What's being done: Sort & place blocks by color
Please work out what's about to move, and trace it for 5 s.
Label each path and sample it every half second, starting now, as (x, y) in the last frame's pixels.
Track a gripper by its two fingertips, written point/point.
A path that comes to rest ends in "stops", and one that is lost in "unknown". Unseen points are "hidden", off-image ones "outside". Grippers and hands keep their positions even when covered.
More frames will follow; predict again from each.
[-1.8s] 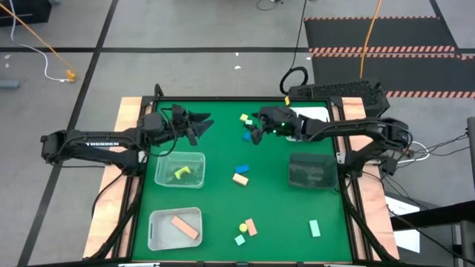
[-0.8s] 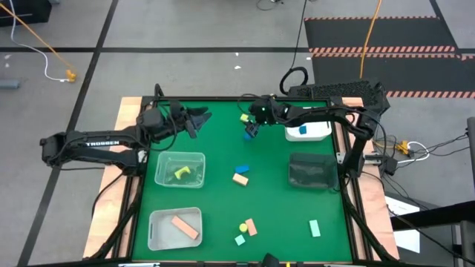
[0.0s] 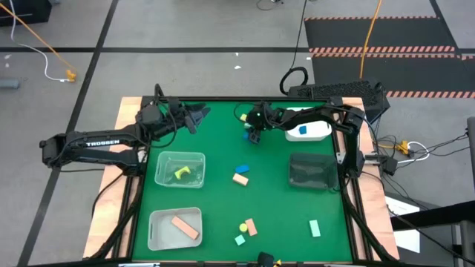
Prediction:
mint green cube: (248, 125) (246, 121) (250, 113) hidden hidden hidden hidden (301, 177) (301, 177) hidden hidden
robot's left gripper: (206, 104)/(210, 108) (206, 104)/(210, 109) (207, 106)/(210, 110) (207, 108)/(211, 112) (207, 110)/(211, 114) (207, 110)/(211, 114) (207, 112)/(211, 116) (210, 116)/(213, 120) (214, 130)/(216, 136) (216, 144)/(216, 147) (215, 153)/(215, 157)
robot's right gripper: (244, 128)/(247, 121) (243, 123)/(245, 119) (247, 112)/(249, 107) (280, 150)/(283, 147) (306, 171)/(311, 169) (307, 175)/(315, 171) (287, 181)/(293, 176) (264, 169)/(266, 161) (247, 172)/(248, 162) (238, 181)/(239, 172) (239, 186)/(241, 177)

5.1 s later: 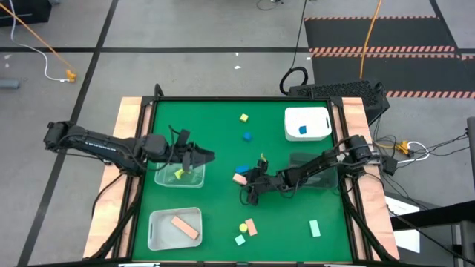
short peach block: (240, 179) (237, 172) (238, 149) (237, 139) (233, 145) (229, 151) (229, 151) (230, 153) (220, 184) (188, 223) (176, 231)
robot's left gripper: (215, 154)/(215, 158) (214, 157)/(214, 163) (210, 141)/(209, 153) (215, 135)/(215, 148) (224, 135)/(225, 148) (232, 138)/(231, 152) (233, 143)/(232, 154) (233, 147)/(232, 155) (231, 174)/(229, 178) (188, 225)/(189, 229) (178, 227)/(181, 232)
robot's right gripper: (239, 185)/(242, 177) (236, 183)/(237, 178) (240, 147)/(241, 142) (234, 140)/(235, 134) (233, 148)/(233, 142) (233, 155)/(232, 149) (233, 156)/(233, 149) (237, 163)/(236, 151) (251, 171)/(251, 159) (245, 178)/(246, 167) (235, 176)/(236, 166)

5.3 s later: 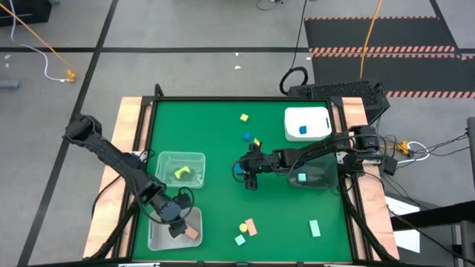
short peach block: (177, 232) (180, 236) (185, 238) stops
blue rectangular block: (242, 169) (242, 169) (242, 169) (242, 168) (242, 169) (243, 165) (248, 143) (266, 130) (289, 130) (305, 131) (306, 131)
robot's left gripper: (181, 228)/(184, 233) (183, 232)/(185, 237) (182, 231)/(187, 238) (179, 238)/(187, 247) (187, 237)/(192, 246) (206, 221)/(208, 231) (225, 188)/(227, 198) (235, 146)/(236, 160) (235, 115)/(237, 134) (230, 105)/(236, 122) (222, 103)/(233, 111)
robot's right gripper: (236, 173)/(237, 162) (236, 169)/(238, 159) (238, 172)/(238, 162) (240, 171)/(240, 161) (239, 174)/(239, 165) (238, 172)/(238, 167) (243, 146)/(244, 141) (272, 103)/(277, 100) (296, 109)/(301, 107) (300, 121)/(305, 120) (295, 122)/(304, 120)

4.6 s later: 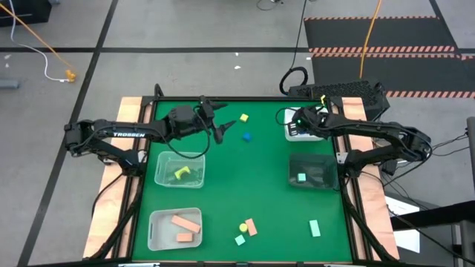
blue cube: (247, 136) (247, 136) (247, 136) (247, 136) (247, 136) (247, 136) (247, 134) (247, 122) (266, 96) hidden hidden
robot's left gripper: (228, 105)/(236, 121) (219, 101)/(230, 107) (218, 98)/(228, 101) (220, 102)/(230, 104) (223, 106)/(232, 110) (224, 110)/(234, 115) (225, 112)/(235, 118) (227, 118)/(236, 126) stops
robot's right gripper: (299, 122)/(304, 120) (294, 118)/(303, 115) (273, 101)/(279, 96) (248, 120)/(253, 113) (241, 139)/(245, 131) (242, 140)/(245, 132) (243, 134)/(246, 130) (243, 125)/(245, 123) (265, 94)/(267, 92) (297, 106)/(300, 104) (306, 120)/(310, 118)

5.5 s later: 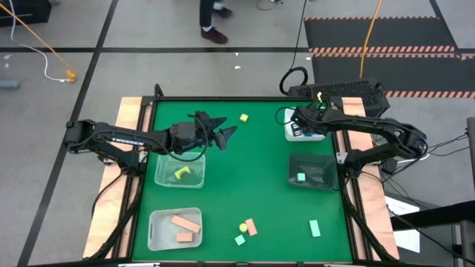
robot's left gripper: (227, 118)/(236, 126) (227, 118)/(236, 126) (227, 118)/(236, 126) (232, 129)/(239, 137) (234, 158)/(238, 164) (229, 185)/(229, 194) (229, 184)/(229, 194) (227, 191)/(226, 201) stops
robot's right gripper: (305, 123)/(312, 120) (283, 111)/(290, 109) (262, 146)/(265, 141) (263, 174)/(262, 166) (260, 189)/(258, 180) (244, 215)/(241, 205) (245, 228)/(242, 218) (241, 236)/(239, 225) (238, 235)/(235, 224) stops

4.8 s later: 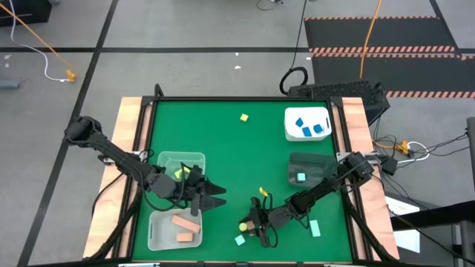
yellow cylinder: (243, 228) (241, 220) (241, 191) (241, 162) (238, 140) (237, 135) (229, 139) (219, 146) (206, 154) (187, 167) hidden
robot's left gripper: (226, 192)/(226, 202) (227, 189)/(226, 201) (229, 181)/(229, 196) (230, 157)/(235, 175) (234, 138)/(239, 154) (235, 133)/(239, 143) (236, 133)/(238, 138) (232, 135)/(235, 139) (200, 155)/(203, 158) (181, 170)/(185, 172) (177, 172)/(187, 177)
robot's right gripper: (240, 233)/(238, 224) (238, 229)/(237, 223) (238, 192)/(238, 185) (242, 162)/(242, 157) (237, 140)/(238, 135) (235, 134)/(236, 129) (235, 134)/(237, 127) (248, 113)/(256, 103) (244, 117)/(252, 112) (240, 121)/(247, 115) (239, 119)/(245, 110)

